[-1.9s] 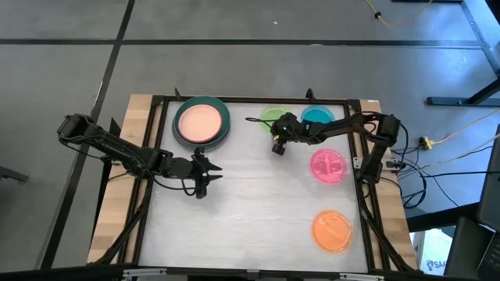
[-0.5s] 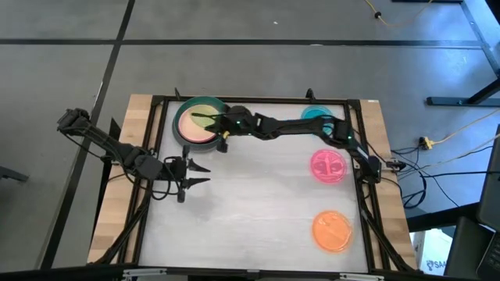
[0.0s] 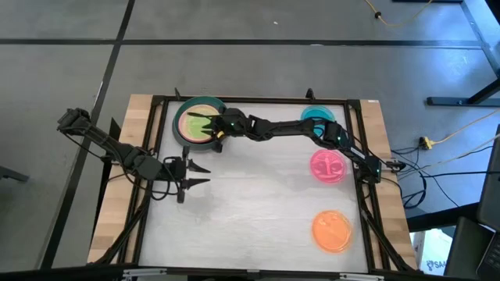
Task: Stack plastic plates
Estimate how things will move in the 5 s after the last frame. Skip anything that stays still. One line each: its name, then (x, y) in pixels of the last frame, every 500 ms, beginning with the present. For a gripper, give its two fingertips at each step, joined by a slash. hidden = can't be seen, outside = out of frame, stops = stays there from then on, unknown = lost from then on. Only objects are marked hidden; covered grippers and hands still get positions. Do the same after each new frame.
blue translucent plate: (318, 120) (318, 120) (318, 120) (318, 120) (318, 120) (316, 119) (298, 118) (269, 115) (239, 112) (214, 110) (204, 112)
robot's left gripper: (210, 173)/(210, 179) (211, 174)/(210, 180) (211, 174)/(210, 180) (211, 173)/(210, 179) (211, 173)/(210, 179) (211, 173)/(210, 179) (211, 173)/(210, 179) (211, 172)/(210, 178) (207, 167)/(207, 174) (201, 164)/(201, 170) (200, 163)/(200, 170)
robot's right gripper: (202, 131)/(203, 128) (208, 131)/(209, 122) (240, 130)/(241, 123) (293, 137)/(296, 130) (303, 133)/(307, 128) (302, 129)/(305, 127) (291, 129)/(291, 129) (261, 129)/(261, 129) (238, 125)/(238, 125) (213, 120)/(213, 120) (203, 124)/(203, 124)

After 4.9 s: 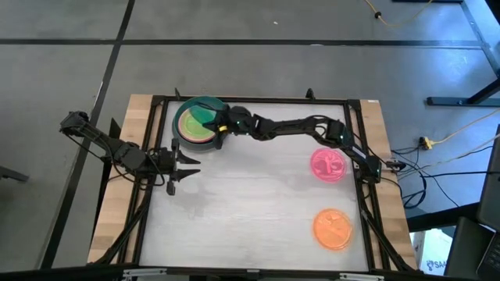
blue translucent plate: (205, 112) (203, 115) (200, 119) stops
pink translucent plate: (328, 165) (328, 165) (328, 165) (328, 165) (328, 165) (328, 165) (328, 165) (326, 162) (278, 144) (250, 135) (223, 126)
robot's right gripper: (203, 124)/(203, 124) (201, 125)/(203, 120) (204, 131)/(205, 124) (219, 128)/(220, 120) (250, 133)/(252, 125) (293, 146)/(296, 139) (309, 168)/(314, 163) (310, 168)/(312, 165) (279, 156)/(279, 156) (254, 152)/(254, 152) (227, 143)/(227, 143)

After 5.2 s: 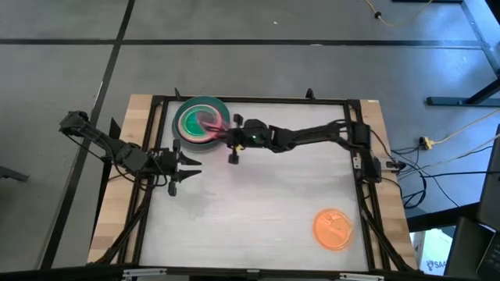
pink translucent plate: (212, 123) (204, 113) (201, 118) stops
robot's left gripper: (202, 164)/(201, 171) (202, 164)/(201, 170) (202, 164)/(201, 170) (200, 169)/(199, 176) stops
robot's right gripper: (216, 138)/(216, 138) (205, 128)/(205, 128) (200, 129)/(201, 127) (199, 130)/(201, 123) (208, 138)/(209, 130) (248, 168)/(246, 160) (290, 170)/(290, 162) (315, 179)/(317, 173) (326, 184)/(331, 177) (335, 207)/(337, 199) (331, 213)/(332, 206)

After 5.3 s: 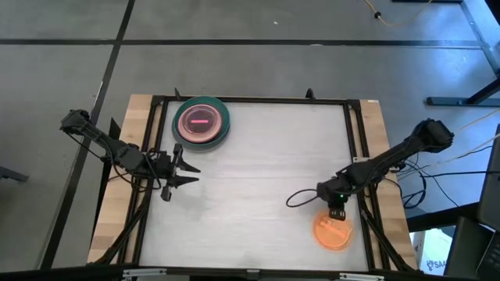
orange translucent plate: (333, 229) (316, 225) (277, 192) (249, 161) (222, 131) (200, 115) (197, 117) (199, 121) stops
robot's left gripper: (200, 172)/(199, 179) (200, 172)/(199, 179) (200, 172)/(199, 179) (200, 171)/(199, 178) (201, 170)/(199, 176) (200, 170)/(199, 176) (200, 170)/(199, 176) (200, 170)/(199, 176) (201, 168)/(200, 174) (200, 166)/(200, 166) (193, 163)/(193, 163)
robot's right gripper: (331, 212)/(331, 207) (318, 205)/(318, 205) (287, 177)/(287, 177) (266, 149)/(266, 149) (240, 123)/(240, 123) (218, 108)/(218, 108) (213, 108)/(214, 108) (210, 108)/(214, 105) (223, 113)/(224, 109) (272, 133)/(272, 132) (307, 143)/(307, 143)

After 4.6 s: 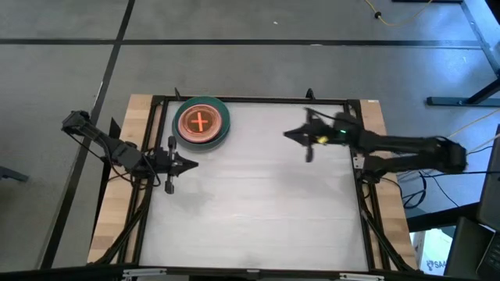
robot's left gripper: (198, 164)/(198, 165) (192, 163)/(192, 163) (190, 162)/(190, 163) (194, 156)/(194, 156) (194, 160)/(194, 160) (194, 156)/(194, 156) (195, 155)/(195, 155) (198, 158)/(198, 158) (198, 154)/(198, 154) stops
robot's right gripper: (282, 134)/(282, 134) (310, 145)/(310, 145) (312, 152)/(312, 152) (312, 156)/(312, 156) (312, 155)/(312, 155) (315, 146)/(315, 146) (314, 148)/(314, 148) stops

